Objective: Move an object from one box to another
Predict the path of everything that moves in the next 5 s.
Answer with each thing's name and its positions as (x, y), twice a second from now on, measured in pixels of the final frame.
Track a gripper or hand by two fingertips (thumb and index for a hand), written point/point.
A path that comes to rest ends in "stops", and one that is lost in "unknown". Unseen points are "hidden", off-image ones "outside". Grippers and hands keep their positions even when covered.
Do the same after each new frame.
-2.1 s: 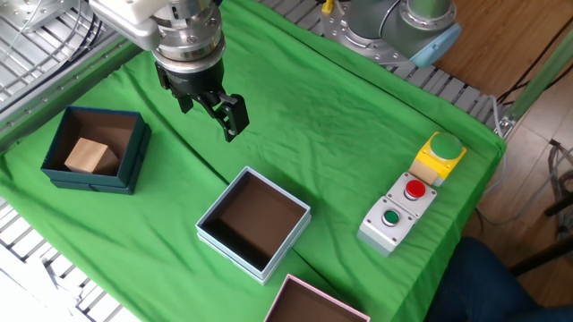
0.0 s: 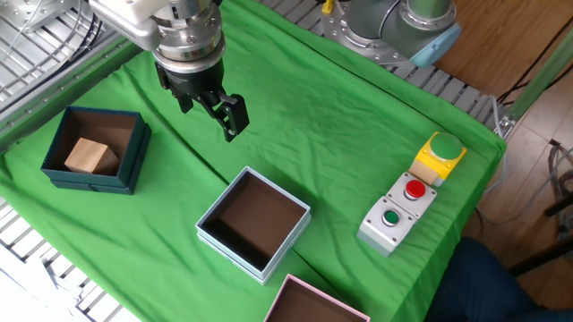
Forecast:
hand on the right: outside outside outside outside outside outside outside outside (415, 320)/(398, 316) (393, 320)/(379, 317) (385, 318)/(373, 317)
gripper: (228, 132)/(189, 106) (228, 132)/(189, 106) (228, 132)/(189, 106) (214, 120)/(213, 120) (238, 97)/(238, 96) (224, 89)/(224, 89) (189, 92)/(188, 92) (171, 93)/(170, 93) (171, 94)/(171, 93) (178, 91)/(178, 91) (172, 94)/(168, 93)

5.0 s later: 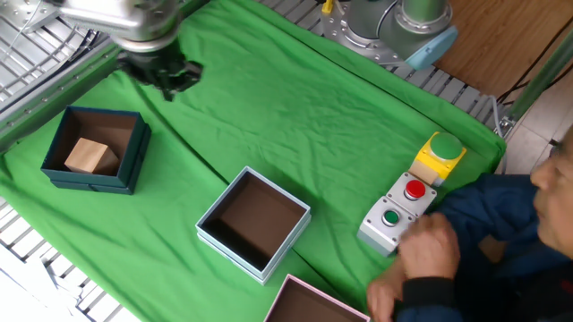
wooden cube: (92, 158) (92, 158) (92, 158) (120, 134) (163, 99) (164, 97) (165, 94) (167, 92) (172, 88) (188, 81) (188, 81)
dark teal box: (97, 150) (97, 150) (97, 150) (129, 129) (175, 97) (176, 95) (176, 92) (177, 89) (183, 85) (201, 80) (201, 80)
hand on the left: (435, 216)/(421, 220) (414, 212)/(388, 216) (176, 177)/(149, 180) (146, 142)/(133, 144) (224, 123)/(208, 124) (349, 139)/(322, 137) (300, 127)/(277, 130) (239, 113)/(221, 121) (193, 100)/(180, 115) (244, 104)/(233, 119) (435, 159)/(407, 159)
hand on the right: (385, 318)/(373, 317) (381, 312)/(372, 309) (401, 309)/(375, 304) outside outside (402, 300)/(385, 296) outside outside outside outside (383, 315)/(370, 312)
gripper: (170, 94)/(166, 94) (134, 109)/(102, 103) (124, 117)/(93, 109) (129, 115)/(99, 106) (137, 111)/(107, 103) (152, 93)/(123, 85) (166, 77)/(138, 73) (171, 75)/(141, 76) stops

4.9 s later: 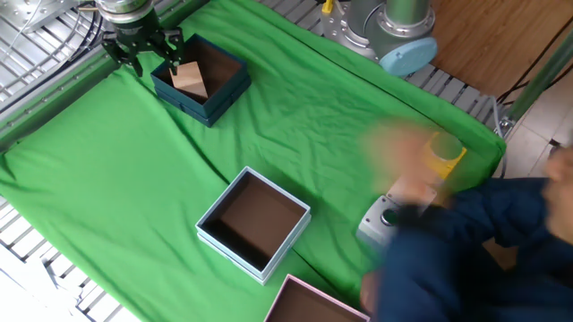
light blue box: (253, 224) (253, 224) (253, 224) (253, 224) (253, 224) (253, 224) (253, 224) (253, 224) (253, 224) (247, 220) (217, 204)
light blue box lid: (253, 231) (253, 231) (253, 231) (253, 231) (253, 231) (253, 231) (253, 231) (253, 231) (253, 231) (247, 227) (221, 214)
hand on the left: (412, 131)/(381, 131) (504, 240)/(488, 243) outside outside outside outside outside outside (485, 233)/(463, 238) (329, 211)/(301, 222) (234, 222)/(215, 235)
hand on the right: (381, 313)/(369, 310) (386, 317)/(374, 317) (372, 303)/(371, 314) (370, 302)/(366, 311) (370, 302)/(366, 311) (370, 302)/(366, 311) (370, 303)/(367, 311) (372, 305)/(368, 312) (375, 309)/(369, 314) stops
gripper: (173, 72)/(142, 73) (178, 76)/(147, 75) (183, 73)/(153, 73) (193, 72)/(162, 73) (198, 72)/(163, 73) (200, 74)/(165, 76) (204, 77)/(169, 79) (201, 82)/(171, 84) (184, 79)/(183, 79) (189, 72)/(189, 71) (197, 82)/(196, 82)

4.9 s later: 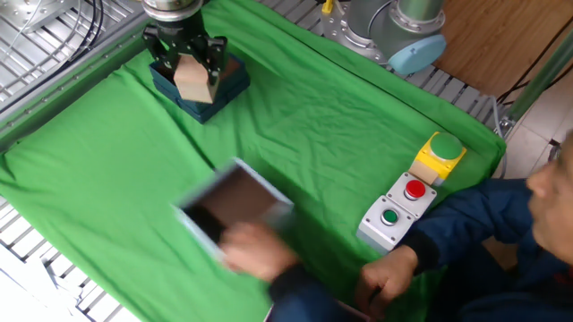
wooden cube: (196, 80) (179, 89) (157, 97) (137, 105) (129, 108) (138, 100) (139, 97) (124, 111) (115, 126) (110, 147) (115, 154)
light blue box: (234, 212) (151, 173) (118, 157) stops
light blue box lid: (235, 220) (164, 188) (135, 175) stops
hand on the left: (242, 227)/(222, 240) (204, 202)/(186, 214) (155, 186)/(136, 199) (316, 191)/(296, 203) (493, 241)/(478, 248) (489, 243)/(477, 248) outside outside outside outside outside
gripper: (196, 78)/(195, 78) (191, 92)/(191, 92) (165, 95)/(164, 95) (141, 104)/(140, 104) (131, 107)/(130, 107) (140, 100)/(139, 100) (143, 95)/(143, 94) (127, 109)/(127, 109) (117, 123)/(116, 123) (112, 143)/(111, 143) (134, 153)/(95, 147)

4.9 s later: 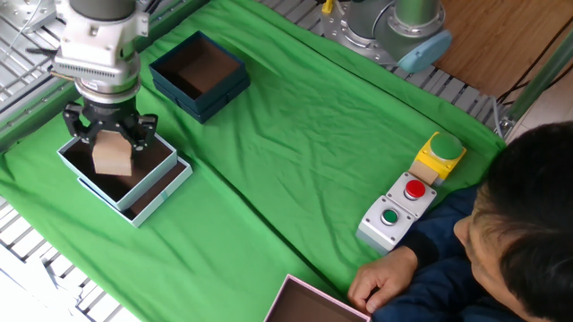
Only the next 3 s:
wooden cube: (114, 153) (118, 159) (126, 167) (132, 173) stops
gripper: (132, 153)/(96, 147) (138, 151)/(88, 148) (138, 148)/(89, 148) (134, 122)/(133, 122) (182, 106)/(182, 106) (214, 116)/(214, 116) (219, 119)/(219, 119)

